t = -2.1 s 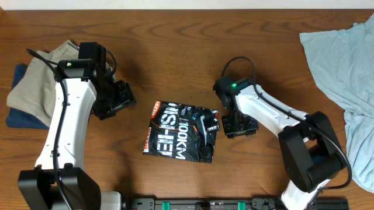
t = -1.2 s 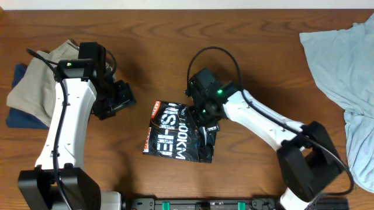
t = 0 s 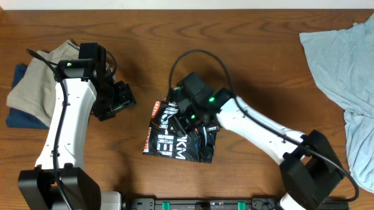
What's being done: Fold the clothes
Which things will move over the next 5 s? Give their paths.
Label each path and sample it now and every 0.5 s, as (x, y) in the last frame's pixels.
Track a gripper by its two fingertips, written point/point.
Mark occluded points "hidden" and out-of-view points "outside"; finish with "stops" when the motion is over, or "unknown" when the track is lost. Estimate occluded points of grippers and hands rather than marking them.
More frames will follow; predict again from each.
black printed jersey: (181, 132) (192, 130) (203, 128) (205, 128) (205, 128) (205, 128) (206, 128) (208, 129) (198, 122) (133, 83) (83, 68)
robot's left gripper: (116, 112)/(134, 104) (116, 112)/(134, 104) (115, 112)/(135, 104) (118, 111)/(139, 103) (125, 111)/(146, 105) (147, 103)/(170, 103) (162, 106)/(184, 107) (182, 121)/(198, 120) (181, 116)/(182, 116) (108, 74)/(109, 74) (47, 62)/(48, 61)
robot's right gripper: (169, 131)/(182, 123) (190, 132)/(203, 126) (216, 124)/(229, 120) (222, 115)/(240, 111) (227, 118)/(243, 115) (243, 122)/(255, 123) (245, 114)/(264, 115) (248, 114)/(268, 115) stops

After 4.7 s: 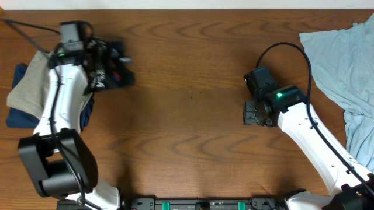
black printed jersey: (103, 65) (70, 70) (59, 73) stops
robot's left gripper: (78, 60)/(79, 60) (35, 68)/(36, 68) (22, 86)/(37, 72) (30, 60)/(50, 43) (100, 70)/(122, 58) (132, 116)/(161, 117) (122, 124)/(153, 125) (103, 141)/(137, 147) (99, 146)/(133, 152) stops
robot's right gripper: (249, 116)/(269, 117) (249, 116)/(269, 117) (249, 116)/(269, 117) (248, 115)/(271, 116) (236, 106)/(263, 109) (250, 113)/(277, 122) (256, 123)/(282, 129) (271, 122)/(302, 128) (273, 125)/(305, 131) (277, 133)/(310, 140) (289, 125)/(317, 135)

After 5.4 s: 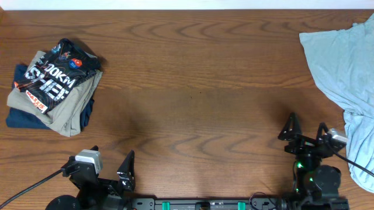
robot's left gripper: (99, 146)/(133, 152) (99, 146)/(133, 152) (99, 146)/(133, 152) (99, 146)/(133, 152) (99, 146)/(133, 152) (98, 146)/(133, 152) (89, 152)/(123, 149) (93, 122)/(125, 118) (99, 119)/(129, 116) stops
robot's right gripper: (292, 113)/(319, 123) (285, 116)/(315, 123) (283, 117)/(317, 120) stops

